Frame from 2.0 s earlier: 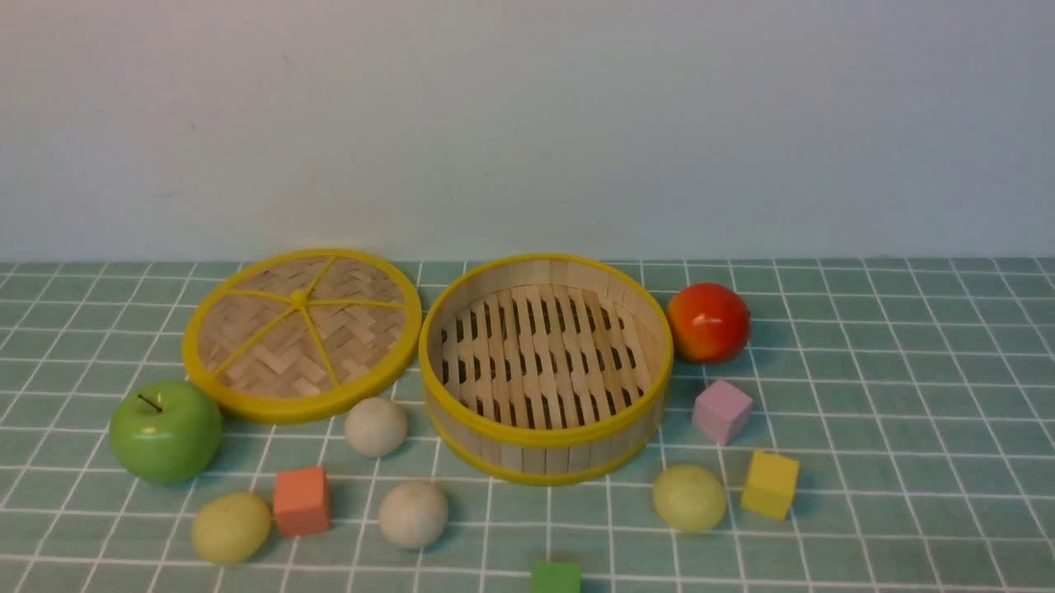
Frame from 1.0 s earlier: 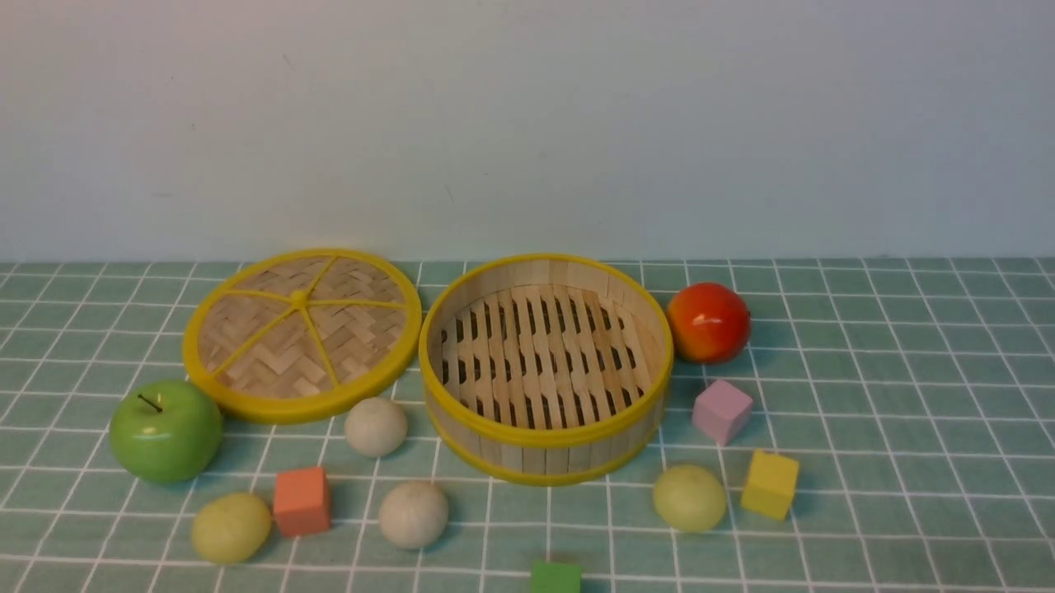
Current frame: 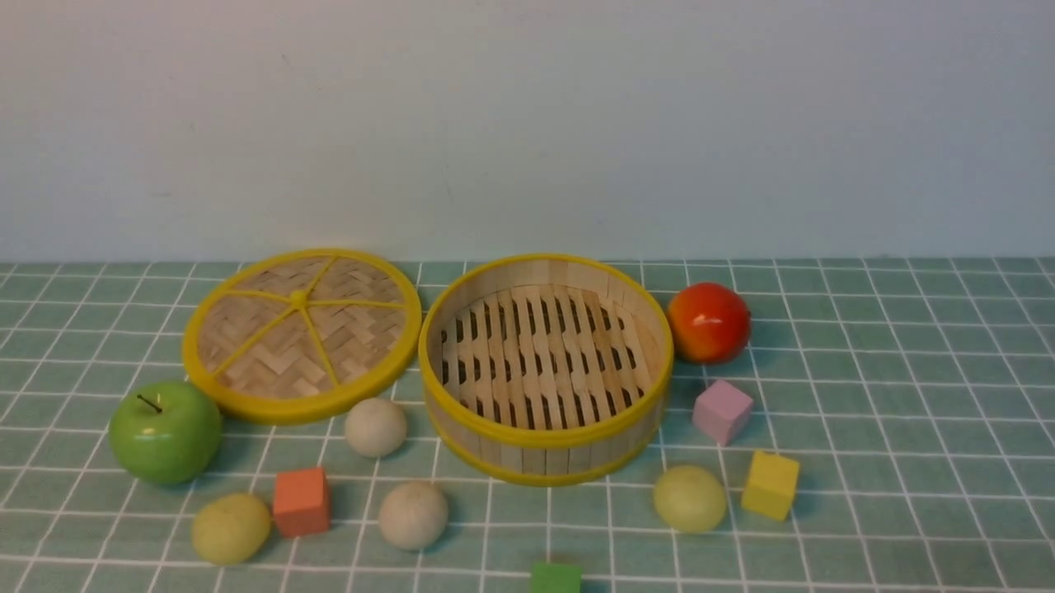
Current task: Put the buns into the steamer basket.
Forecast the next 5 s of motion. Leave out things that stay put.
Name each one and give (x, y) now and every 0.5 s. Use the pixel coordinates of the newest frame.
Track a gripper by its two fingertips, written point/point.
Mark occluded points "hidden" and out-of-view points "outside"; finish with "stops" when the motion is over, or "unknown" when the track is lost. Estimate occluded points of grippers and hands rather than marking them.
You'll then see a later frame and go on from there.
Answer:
yellow-green bun: (232, 527) (232, 527) (232, 527) (233, 527) (234, 527) (235, 531) (223, 498) (291, 447) (416, 391) (491, 352) (491, 352)
robot's left gripper: outside outside (133, 478)/(174, 465) (201, 528)/(239, 521) (201, 517)/(238, 511) (221, 519)/(241, 515) (216, 496)/(216, 496) (337, 347)/(337, 347) (489, 329)/(492, 328) (436, 335)/(479, 329) (341, 384)/(383, 385)

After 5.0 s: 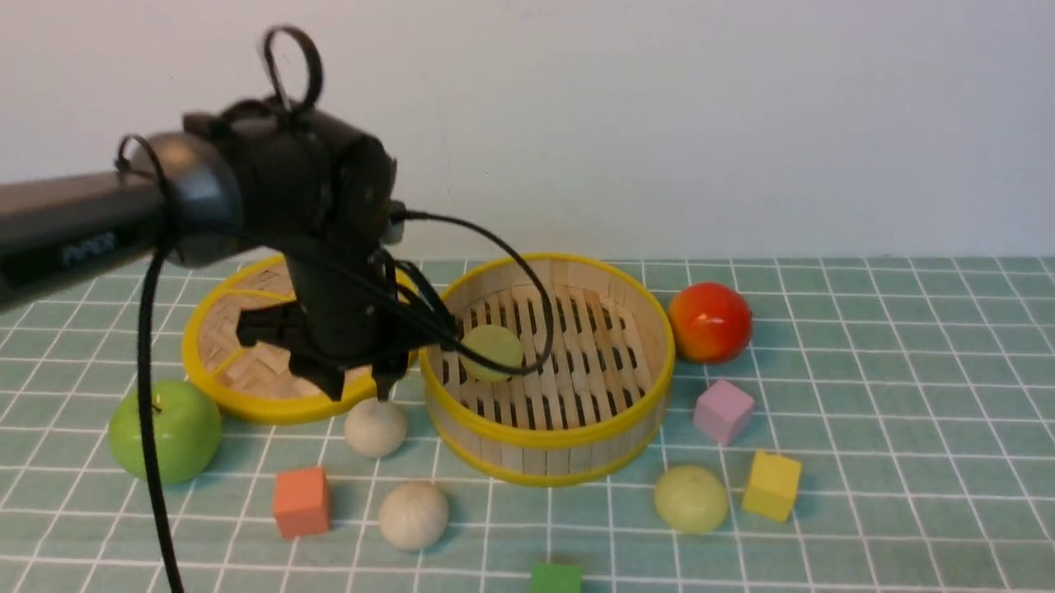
white bun: (376, 427) (376, 428) (373, 430) (469, 318) (528, 273) (545, 291) (552, 303) stops
white bun: (414, 514) (414, 514) (414, 514) (414, 514) (414, 514) (414, 514) (414, 514) (414, 514) (414, 515) (419, 496) (443, 383)
robot's left gripper: (341, 384)/(383, 385) (362, 409)/(401, 409) (377, 420)/(379, 420) (459, 264)/(461, 264) (545, 280)/(548, 279) (500, 260)/(552, 256) (358, 287)/(421, 286) (349, 447)/(393, 448) (394, 473)/(433, 474) (406, 498)/(439, 498) (421, 410)/(422, 410)

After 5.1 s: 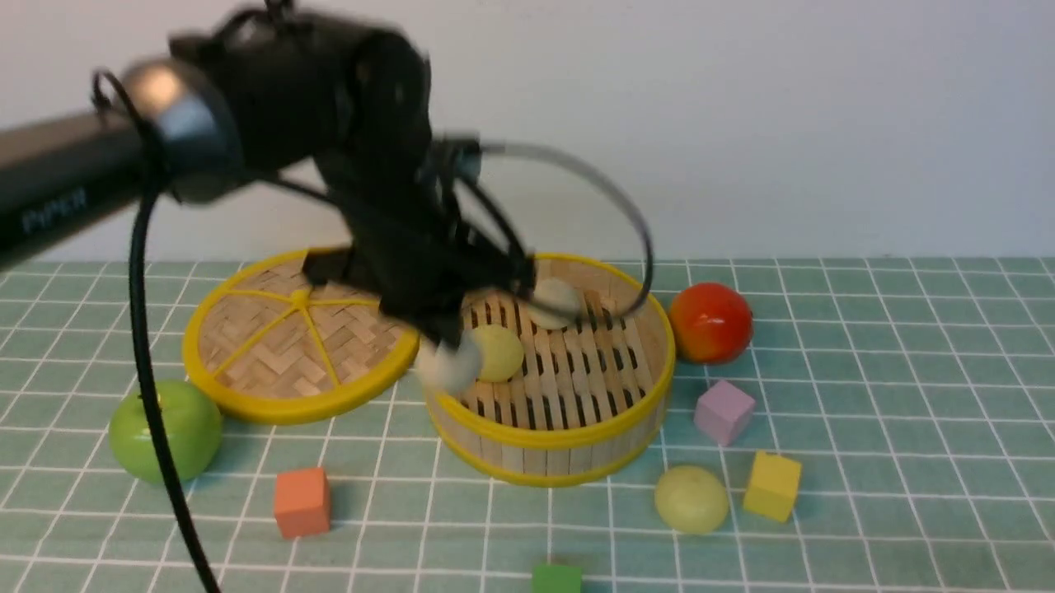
white bun: (448, 361) (593, 332) (617, 334) (612, 344) stops
robot's left gripper: (452, 329)/(453, 329) (611, 293)/(612, 293) (605, 335)/(609, 335) (560, 276)/(609, 270) outside outside outside outside outside outside outside

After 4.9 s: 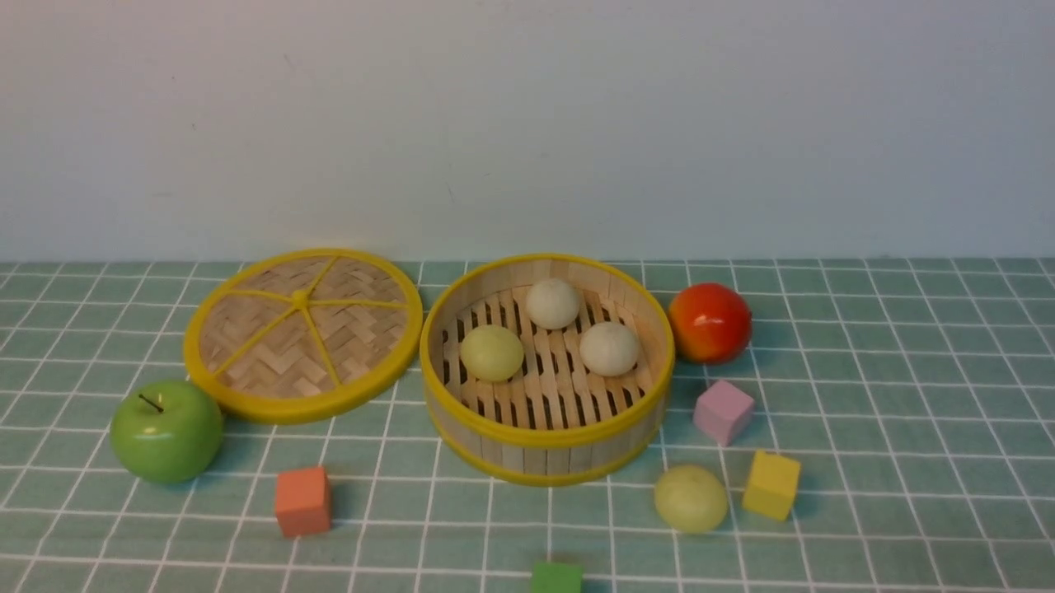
yellow-green bun: (689, 497) (689, 497) (689, 497) (689, 497) (689, 497) (690, 499) (691, 502) (692, 504) (682, 389) (554, 362) (559, 390)
robot's right gripper: outside outside outside outside (804, 485)/(835, 479) (671, 455)/(701, 447) (672, 481)/(701, 474) (688, 492)/(690, 492) (680, 371)/(682, 371) (556, 343)/(558, 343) (534, 376)/(575, 377)

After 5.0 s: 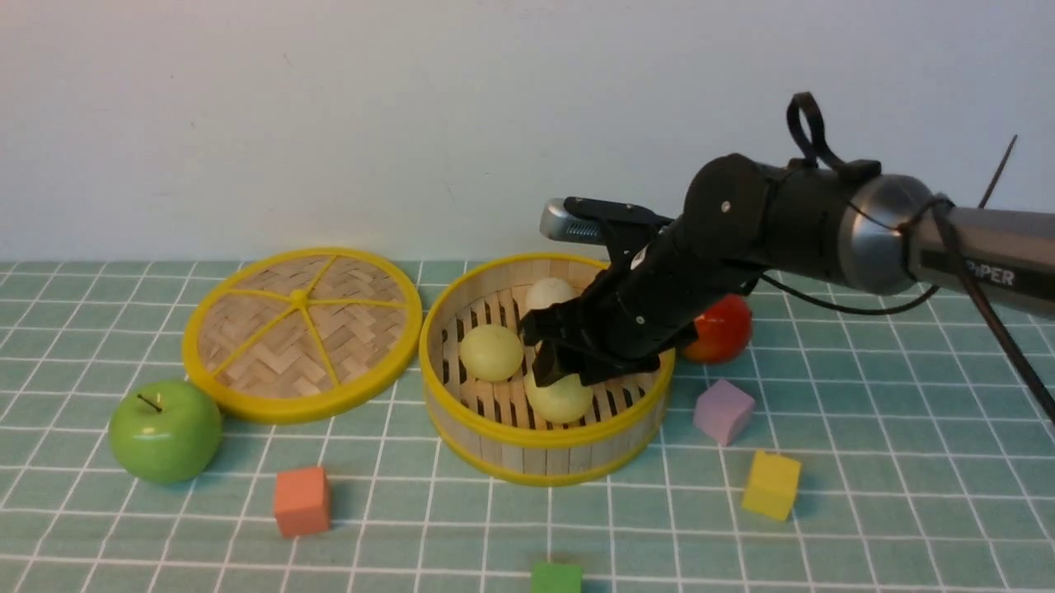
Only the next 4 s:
robot's right gripper: (534, 376)/(575, 377) (708, 258)/(743, 251) (976, 365)/(976, 365) outside outside outside stops

